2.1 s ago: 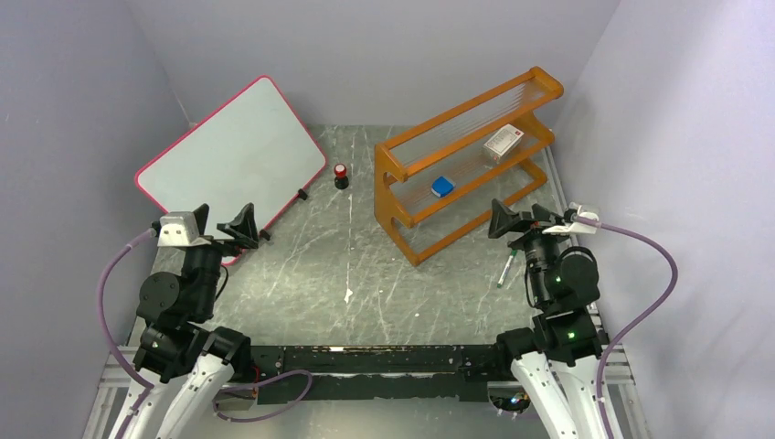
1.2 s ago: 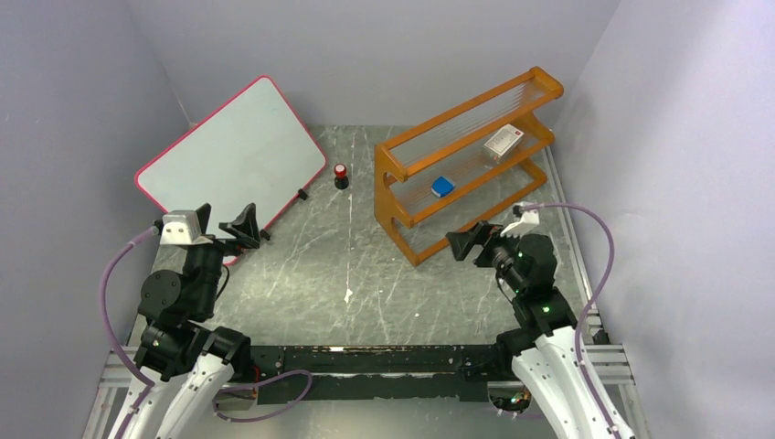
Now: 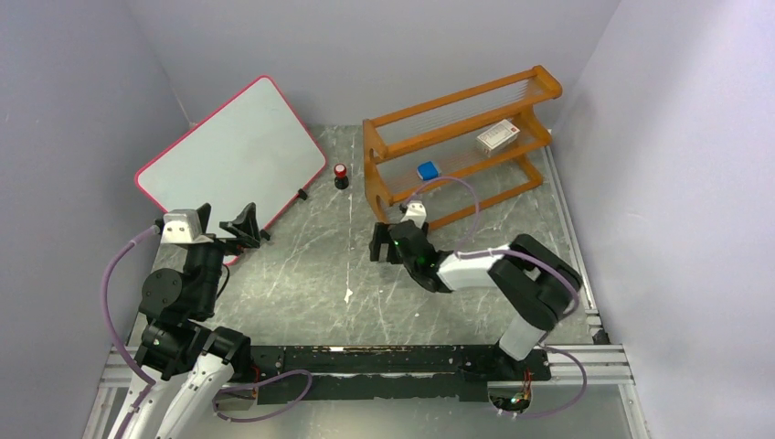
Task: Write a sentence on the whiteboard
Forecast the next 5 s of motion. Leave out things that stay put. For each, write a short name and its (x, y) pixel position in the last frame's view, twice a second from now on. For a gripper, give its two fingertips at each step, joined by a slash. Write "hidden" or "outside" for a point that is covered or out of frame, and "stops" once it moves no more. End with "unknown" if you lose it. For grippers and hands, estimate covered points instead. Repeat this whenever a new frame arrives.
wooden shelf rack: (460, 148) (457, 129) (459, 119) stops
blue eraser block: (427, 171) (412, 137) (412, 123) stops
small white box: (498, 137) (492, 123) (493, 117) stops
red-framed whiteboard: (231, 171) (231, 171) (231, 171) (231, 171) (231, 171) (231, 171) (231, 171) (231, 172) (250, 181) (270, 190) (314, 197)
robot's left gripper: (208, 202)/(250, 201) (208, 202)/(250, 201) (209, 202)/(250, 199) (225, 210)/(262, 200) (254, 240)/(286, 225) (256, 244)/(274, 232) (261, 240)/(272, 232) (257, 240)/(261, 237) (255, 263)/(259, 260) (282, 268)/(286, 266) (322, 272)/(326, 270)
robot's right gripper: (371, 244)/(402, 243) (368, 193)/(397, 199) (376, 182)/(404, 188) (398, 196)/(429, 198) (415, 219)/(446, 219) (413, 216)/(446, 215) (413, 217)/(447, 215) (412, 219)/(445, 216) (412, 220)/(445, 217) (412, 220)/(445, 217) (422, 216)/(456, 218)

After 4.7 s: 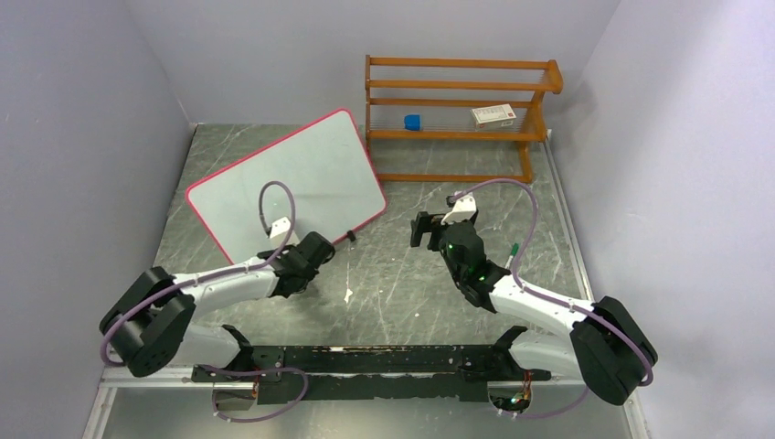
red-framed whiteboard: (287, 194) (338, 199) (373, 201) (384, 210) stops
white marker pen: (507, 266) (507, 266) (507, 266) hidden hidden (507, 266) (507, 266) (507, 266) (505, 264) (497, 256) (485, 239)
robot's left gripper: (300, 271)/(304, 269) (343, 273)/(347, 271) (368, 274)/(372, 273) (373, 282)/(381, 280) (368, 275)/(403, 271) (317, 203)/(353, 204) (290, 178)/(329, 186) (271, 184)/(312, 192) (266, 181)/(306, 189) (280, 183)/(318, 195) (304, 190)/(338, 205)
robot's right gripper: (413, 220)/(447, 218) (434, 212)/(469, 218) (449, 218)/(484, 226) (451, 218)/(487, 226) (456, 215)/(493, 223) (479, 214)/(516, 228) (499, 231)/(529, 253) (503, 262)/(519, 277) (501, 272)/(508, 278) (501, 273)/(502, 274) (485, 246)/(486, 246)

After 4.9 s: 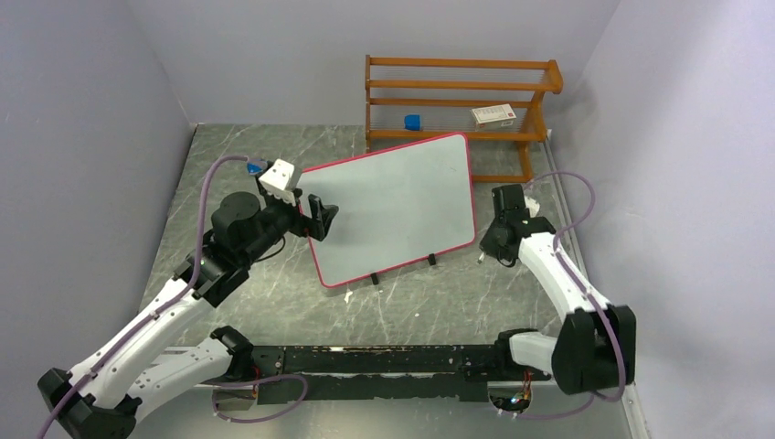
white marker pen: (488, 240) (461, 228) (429, 221) (402, 228) (384, 234) (377, 234) (374, 233) (374, 227) (374, 220) stops
green marker cap: hidden hidden (422, 197) (391, 210) (371, 218) (364, 217) (355, 216) (351, 212) stops
robot's left gripper: (302, 189)/(336, 205) (320, 185)/(351, 202) (344, 201)/(369, 210) (357, 212)/(377, 212) (360, 216)/(372, 213) (362, 214)/(368, 212) (356, 209)/(357, 208) (341, 204)/(342, 203) (346, 202)/(347, 201) stops
robot's right gripper: (487, 251)/(488, 251) (469, 226)/(470, 226) (431, 234)/(432, 234) (398, 246)/(399, 245) (390, 246)/(391, 245) (386, 244)/(387, 243) (376, 241)/(384, 234) (380, 226)/(404, 216) (372, 224)/(380, 219) stops

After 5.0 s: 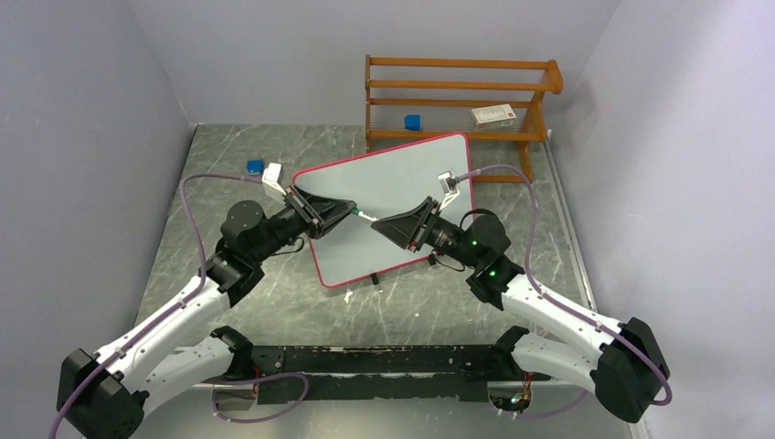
white marker pen: (378, 221) (378, 221) (378, 222) (372, 218) (382, 224) (409, 216) (436, 210) (451, 210) (467, 210) stops
green marker cap: (352, 210) (352, 210) (352, 211) (344, 204) (332, 194) hidden hidden hidden (371, 312) stops
robot's left gripper: (352, 203)/(352, 201) (353, 203)/(353, 202) (353, 203)/(353, 201) (346, 200)/(346, 198) (331, 187)/(331, 185) (347, 221)/(349, 221) (366, 278)/(368, 279) (372, 306)/(374, 308) (370, 310)/(374, 314) (371, 288)/(386, 304) (348, 230)/(381, 254)
robot's right gripper: (373, 223)/(375, 221) (375, 223)/(377, 221) (376, 222)/(376, 221) (379, 224)/(379, 223) (389, 229)/(390, 228) (412, 217)/(414, 216) (442, 213)/(445, 212) (467, 215)/(470, 214) (470, 214)/(473, 214) (467, 214)/(469, 214) (463, 210)/(466, 210)

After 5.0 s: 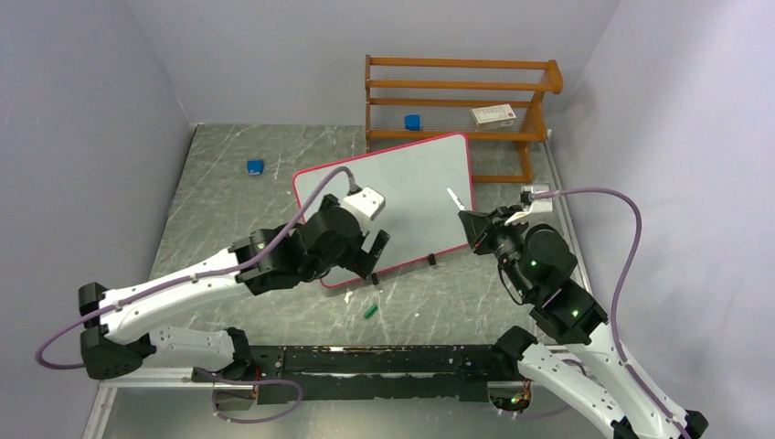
red-framed whiteboard: (386, 210) (386, 210) (386, 210) (386, 210) (386, 210) (386, 210) (386, 210) (398, 224) (401, 227) (399, 223) (397, 221)
white marker pen: (461, 206) (447, 203) (433, 200) (421, 199) (410, 200) (398, 207) (382, 212) (370, 224) (375, 225) (371, 229) (357, 231)
robot's left gripper: (345, 226)/(378, 250) (297, 194)/(338, 208) (275, 164)/(319, 173) (261, 164)/(295, 168) (283, 164)/(299, 169) (308, 173)/(313, 179) (315, 184)/(315, 184) (323, 193)/(323, 193) (327, 194)/(327, 195) (322, 202)/(323, 202) (322, 199)/(323, 200)
robot's right gripper: (463, 211)/(466, 210) (453, 208)/(456, 207) (439, 203)/(442, 202) (422, 203)/(425, 202) (414, 204)/(416, 202) (399, 210)/(402, 208) (383, 215)/(386, 213) (370, 226)/(372, 224) (376, 227)/(379, 225) (372, 232)/(374, 230) (357, 233)/(360, 231)

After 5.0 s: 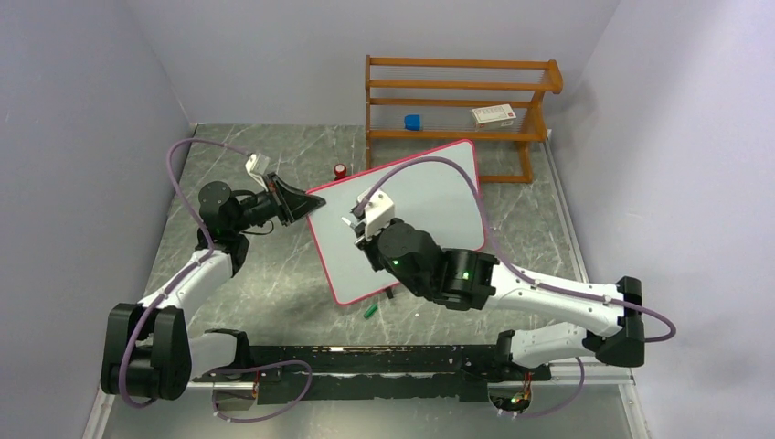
white marker pen: (358, 230) (331, 235) hidden hidden hidden hidden hidden hidden hidden hidden hidden
robot's right gripper: (359, 233)/(362, 230) (343, 240)/(346, 238) (339, 241)/(342, 239) (331, 239)/(334, 237) (328, 235)/(332, 233) (328, 236)/(331, 234) (331, 239)/(334, 237) (337, 246)/(340, 244) (340, 249)/(343, 247) (338, 242)/(341, 241) (339, 235)/(342, 233)

